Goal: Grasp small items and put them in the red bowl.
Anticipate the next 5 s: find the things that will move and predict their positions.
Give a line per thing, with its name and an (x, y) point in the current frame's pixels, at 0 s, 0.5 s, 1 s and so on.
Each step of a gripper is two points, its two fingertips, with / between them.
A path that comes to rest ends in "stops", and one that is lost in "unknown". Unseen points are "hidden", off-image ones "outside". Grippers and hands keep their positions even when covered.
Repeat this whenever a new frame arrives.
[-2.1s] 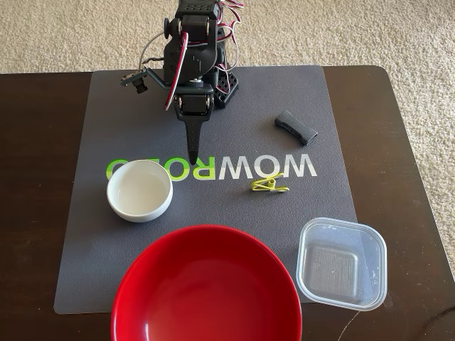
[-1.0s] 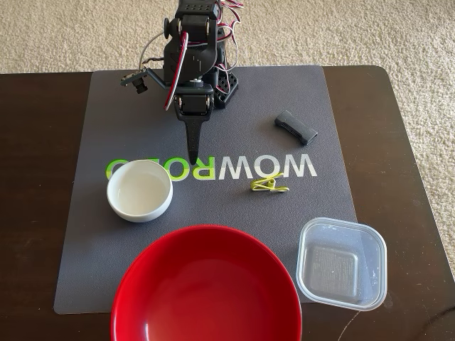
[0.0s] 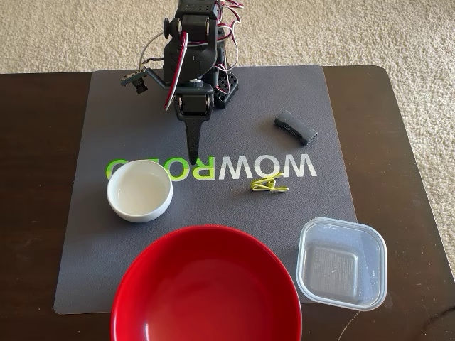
black robot gripper: (193, 161)/(193, 164) (193, 161)/(193, 164) (193, 161)/(193, 164) (193, 161)/(193, 164) (193, 161)/(193, 164) (193, 161)/(193, 164) (193, 161)/(193, 164) (193, 161)/(193, 164) (193, 161)/(193, 164) (193, 161)/(198, 168) (199, 160)/(222, 169)

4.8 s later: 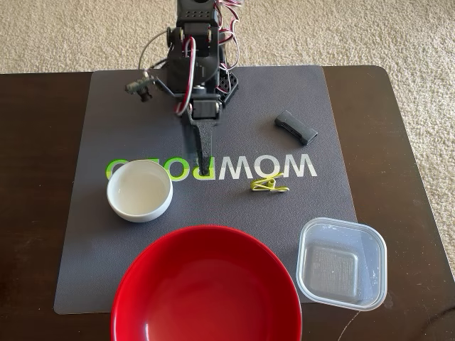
yellow clip: (269, 183) (269, 183) (269, 183) (269, 183) (269, 183) hidden (286, 185) (326, 205) (336, 210) (336, 210) hidden
black robot gripper: (194, 162)/(205, 174) (207, 157)/(248, 160) (240, 161)/(275, 174) (261, 170)/(286, 192) (255, 178)/(268, 198) (260, 174)/(264, 183) (273, 174)/(279, 177) (270, 175)/(283, 182) (291, 190)/(320, 193) (320, 210)/(367, 205) (318, 214)/(357, 211)

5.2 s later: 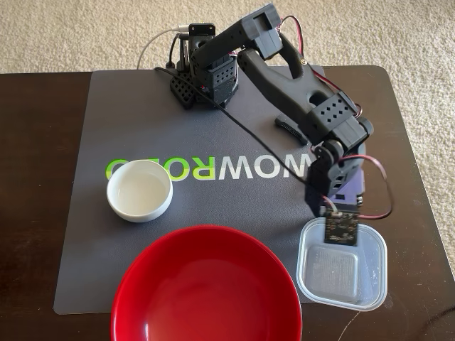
yellow clip: hidden hidden hidden hidden (329, 165) (233, 234) (207, 326) (213, 334) stops
clear plastic container: (342, 264) (342, 264) (342, 264) (342, 264) (342, 264) (342, 264) (342, 264) (340, 263) (332, 259) (355, 244) (278, 256)
black robot gripper: (317, 215)/(353, 213) (309, 182)/(350, 190) (314, 176)/(329, 178) (321, 175)/(333, 178) (328, 174)/(338, 178) (211, 229)/(215, 239) (206, 285)/(218, 310) (277, 220)/(319, 240) (288, 228)/(305, 237) (310, 215)/(316, 220) (242, 209)/(249, 214)

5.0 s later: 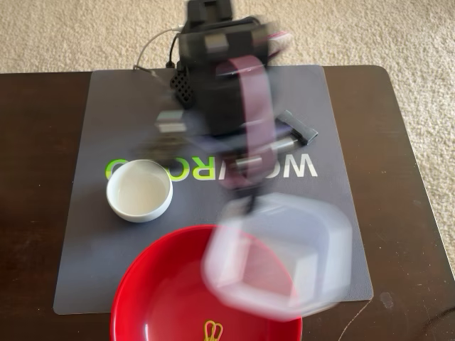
yellow clip: (213, 334) (207, 334) (196, 334) (196, 334) (196, 334) (196, 334) (196, 334) (196, 334) (196, 334) (196, 334) hidden
clear plastic container: (278, 256) (220, 305) (215, 305) (215, 305) (215, 305) (215, 305) (215, 305) (215, 305) (215, 305) (215, 305) (204, 324)
small white bowl: (139, 190) (139, 190) (139, 190) (139, 190) (139, 190) (142, 175) (150, 168) (161, 163) (215, 227) (182, 277) (200, 327)
black robot gripper: (242, 209)/(249, 214) (201, 284)/(206, 293) (168, 161)/(177, 178) (126, 169)/(117, 197) (129, 190)/(127, 224) (131, 198)/(131, 210) (146, 190)/(147, 199) (164, 176)/(164, 187) (225, 243)/(230, 254) (186, 286)/(188, 302) (200, 284)/(220, 316)

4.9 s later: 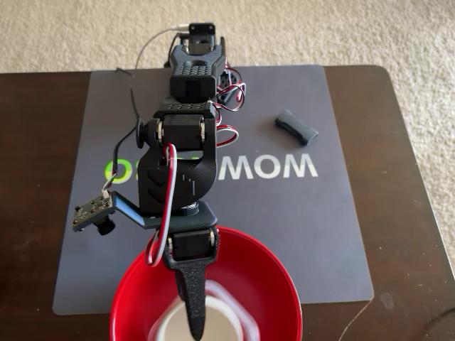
black plastic clip: (296, 127) (296, 127) (296, 127) (296, 127) (285, 137) (256, 167) (183, 229) (165, 271) (168, 284) stops
black robot gripper: (186, 304)/(197, 340) (257, 202)/(311, 220) (259, 129)/(297, 110) (271, 134)/(301, 116) (275, 142)/(291, 134) (252, 165)/(263, 170) (182, 225)/(190, 237) (165, 256)/(178, 282) (194, 167)/(198, 178) (196, 143)/(196, 147) (193, 152)/(193, 156)

